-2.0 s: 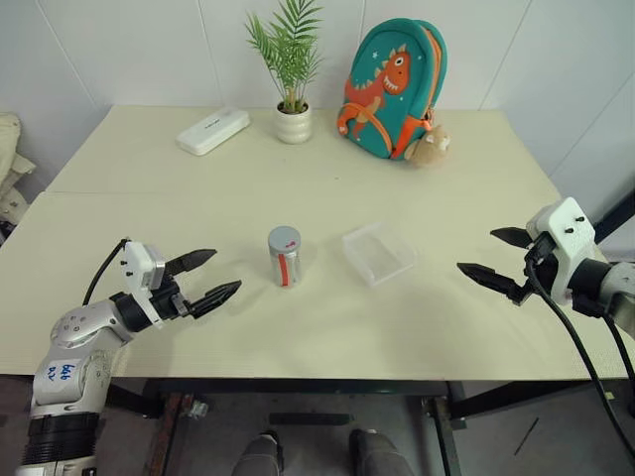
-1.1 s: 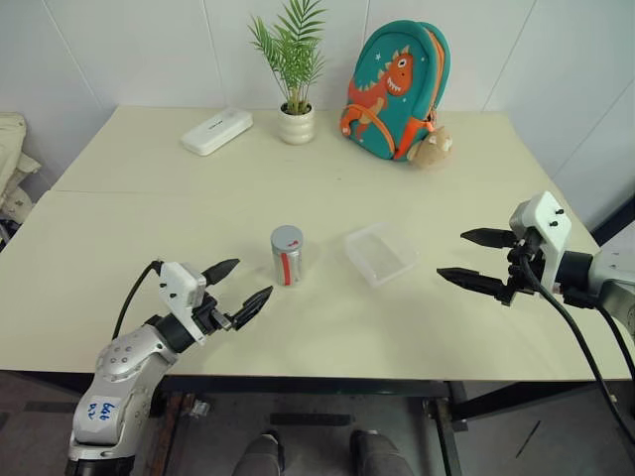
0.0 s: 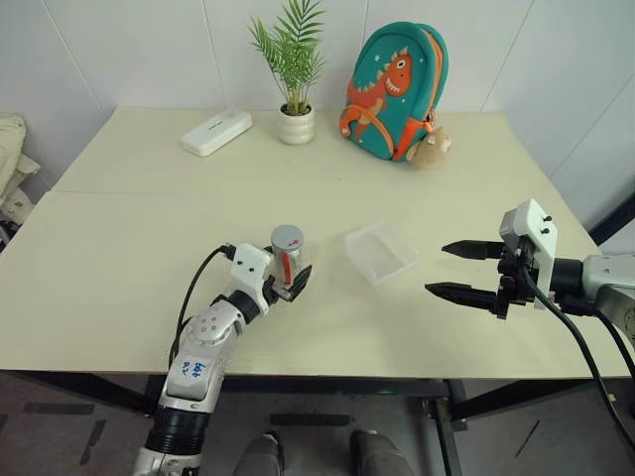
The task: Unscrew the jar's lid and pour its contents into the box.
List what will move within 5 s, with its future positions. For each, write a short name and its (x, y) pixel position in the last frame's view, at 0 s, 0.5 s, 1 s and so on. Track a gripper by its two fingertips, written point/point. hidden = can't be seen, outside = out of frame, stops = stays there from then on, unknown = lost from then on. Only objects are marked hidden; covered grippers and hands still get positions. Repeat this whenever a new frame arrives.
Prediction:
silver jar with red stripe: (288, 260) (290, 258) (283, 250) (289, 248) (307, 249) (310, 246) (313, 242) (315, 246) (316, 255) (311, 258) (307, 255)
gray lid with red logo: (287, 238) (289, 238) (280, 230) (286, 223) (307, 223) (311, 220) (314, 217) (316, 221) (318, 230) (312, 235) (307, 231)
left gripper: (312, 265)/(279, 245) (309, 256)/(283, 240) (301, 248)/(277, 233) (307, 252)/(294, 231) (325, 255)/(317, 233) (327, 253)/(320, 230) (329, 251)/(322, 227) (330, 255)/(325, 230) (331, 265)/(327, 238) (324, 268)/(321, 241) (321, 266)/(317, 238)
right gripper: (425, 287)/(442, 249) (422, 281)/(440, 244) (395, 261)/(418, 224) (326, 227)/(358, 191) (298, 220)/(337, 192) (295, 220)/(330, 195) (293, 219)/(322, 198) (293, 226)/(317, 203) (296, 240)/(314, 212) (290, 260)/(313, 215) (293, 249)/(308, 202)

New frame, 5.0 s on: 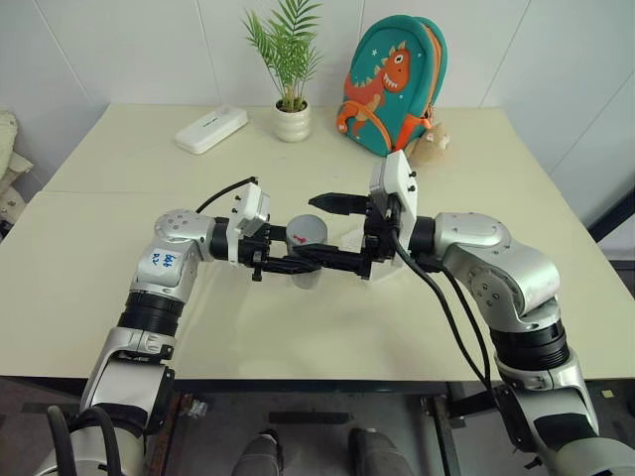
right gripper: (293, 249)/(308, 202) (274, 247)/(292, 201) (277, 242)/(296, 197) (297, 244)/(315, 196) (306, 239)/(325, 191) (278, 248)/(297, 204) (270, 243)/(289, 199) (279, 242)/(299, 199) (290, 246)/(310, 202) (285, 250)/(304, 206) (277, 250)/(295, 206)

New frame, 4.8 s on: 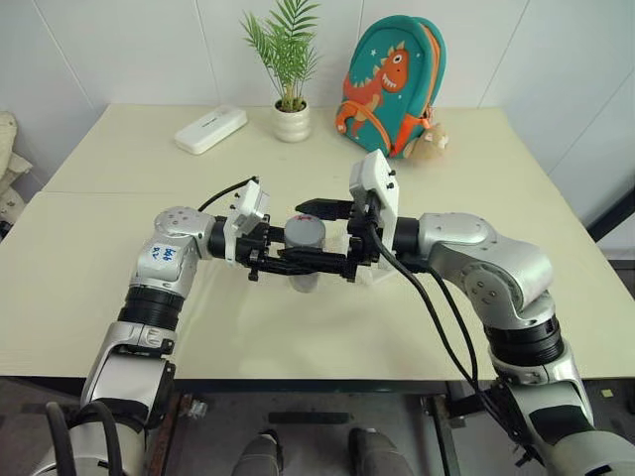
silver jar with red stripe: (305, 258) (305, 257) (306, 256) (306, 256) (306, 257) (305, 258) (305, 258) (307, 257) (308, 256) (308, 255) (296, 248)
gray lid with red logo: (305, 231) (306, 230) (307, 229) (308, 229) (307, 231) (306, 233) (306, 232) (308, 231) (309, 229) (309, 228) (366, 218)
right gripper: (277, 252)/(295, 208) (278, 247)/(296, 203) (280, 243)/(297, 198) (295, 246)/(312, 202) (313, 248)/(332, 204) (325, 259)/(343, 214) (317, 256)/(332, 214) (303, 248)/(317, 212) (290, 241)/(302, 209) (290, 240)/(302, 208) (347, 227)/(364, 200)

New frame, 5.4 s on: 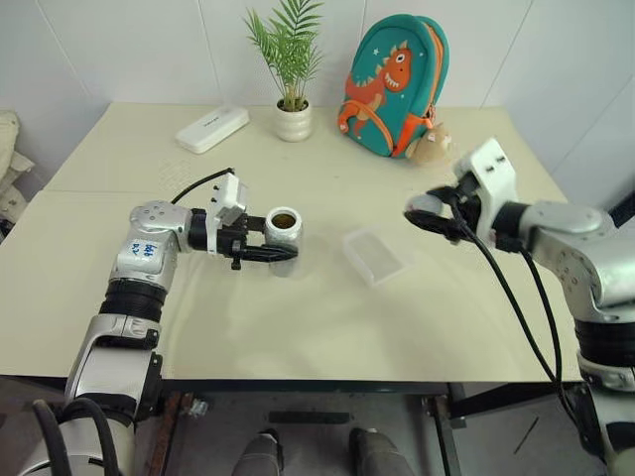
silver jar with red stripe: (284, 242) (289, 223) (300, 208) (324, 194) (363, 197) (392, 208) (382, 188) (325, 173) (291, 194) (293, 218) (290, 217)
gray lid with red logo: (424, 208) (449, 248) (452, 273) (456, 289) (460, 291) (468, 296) (473, 298) (469, 295) (463, 291) stops
left gripper: (299, 253)/(294, 228) (304, 234)/(299, 210) (315, 219)/(309, 195) (334, 199)/(330, 177) (372, 196)/(369, 179) (410, 214)/(401, 199) (394, 192)/(387, 177) (333, 171)/(321, 155) (308, 193)/(282, 179) (305, 221)/(277, 202) (283, 239)/(256, 215)
right gripper: (404, 213)/(426, 192) (429, 245)/(454, 223) (434, 262)/(462, 236) (442, 272)/(473, 240) (449, 274)/(483, 240) (447, 277)/(483, 245) (444, 273)/(480, 239) (441, 267)/(473, 231) (437, 265)/(462, 227) (434, 272)/(457, 233) (437, 271)/(459, 233)

